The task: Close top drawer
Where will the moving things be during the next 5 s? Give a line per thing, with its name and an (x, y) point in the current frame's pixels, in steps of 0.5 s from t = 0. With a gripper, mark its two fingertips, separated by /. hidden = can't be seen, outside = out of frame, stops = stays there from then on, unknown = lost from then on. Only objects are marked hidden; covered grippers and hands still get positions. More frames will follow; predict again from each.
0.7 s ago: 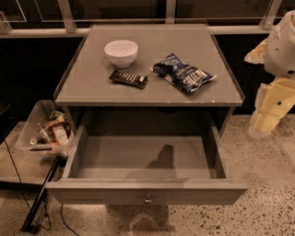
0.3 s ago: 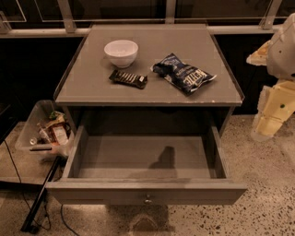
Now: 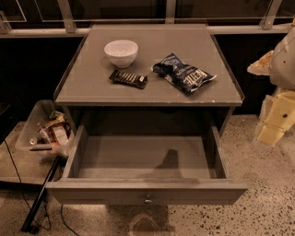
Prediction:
robot gripper with yellow fingers: (248, 70)/(262, 146) (241, 106)/(243, 148) (235, 127)/(234, 144) (232, 136)/(232, 140) (223, 151)/(222, 155) (209, 173)/(207, 178) (197, 191)/(196, 196) (189, 201)/(187, 206) (186, 201)/(184, 206) (183, 201)/(182, 206) (183, 198)/(178, 211)

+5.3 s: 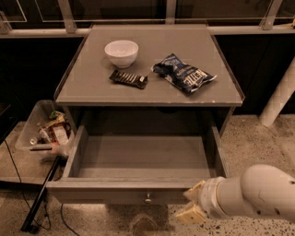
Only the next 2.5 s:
grey wooden drawer with knob: (147, 157) (147, 142) (148, 130) (148, 128) stops
robot gripper with yellow fingers: (184, 194)/(175, 217) (187, 173)/(171, 208) (178, 165)/(168, 186) (177, 161)/(175, 166) (182, 150)/(180, 154) (182, 150)/(180, 154)

